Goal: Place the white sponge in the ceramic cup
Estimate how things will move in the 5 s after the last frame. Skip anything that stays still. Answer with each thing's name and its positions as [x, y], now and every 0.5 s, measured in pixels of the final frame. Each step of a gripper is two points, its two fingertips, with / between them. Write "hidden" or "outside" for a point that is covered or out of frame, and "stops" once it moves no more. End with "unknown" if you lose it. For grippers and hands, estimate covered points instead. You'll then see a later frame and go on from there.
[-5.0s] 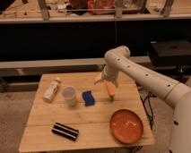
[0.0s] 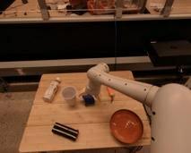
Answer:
robot's right gripper: [96, 101]/[79, 97] [96, 102]/[78, 97] [96, 102]/[78, 97] [96, 102]/[78, 97] [96, 102]/[78, 97] [95, 102]/[78, 97] [95, 102]/[78, 97] [93, 99]/[75, 100] [93, 99]/[76, 101] [90, 100]/[83, 100] [89, 100]/[84, 100]

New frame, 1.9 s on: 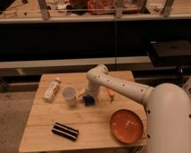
blue sponge: [88, 99] [88, 99] [88, 99] [89, 99] [89, 99] [89, 99] [89, 99] [88, 98] [86, 96] [84, 95] [82, 93]
robot's right gripper: [96, 102]/[78, 97] [95, 102]/[78, 97] [95, 102]/[78, 97] [93, 99]/[75, 100] [93, 99]/[76, 101] [91, 100]/[82, 100] [89, 100]/[84, 100] [87, 99]/[86, 99] [86, 97]/[85, 97] [83, 94]/[82, 94] [80, 91]/[79, 91]

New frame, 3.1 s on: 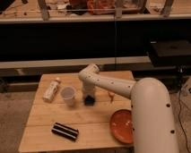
blue sponge: [89, 99] [87, 97] [85, 96] [83, 95] [81, 93] [79, 92] [77, 90] [75, 89] [73, 87] [71, 86] [70, 85]
clear plastic cup: [69, 96] [68, 96] [68, 96] [67, 96] [67, 96] [66, 96] [66, 97] [65, 97] stops
robot's right gripper: [89, 100]/[84, 100] [87, 98]/[86, 98] [86, 96]/[85, 96] [83, 94]/[82, 94] [79, 91]/[78, 91] [77, 89]/[75, 89] [73, 88]/[72, 88] [71, 87]/[70, 88] [67, 87]/[66, 87] [66, 87]/[65, 87] [70, 85]/[60, 89]

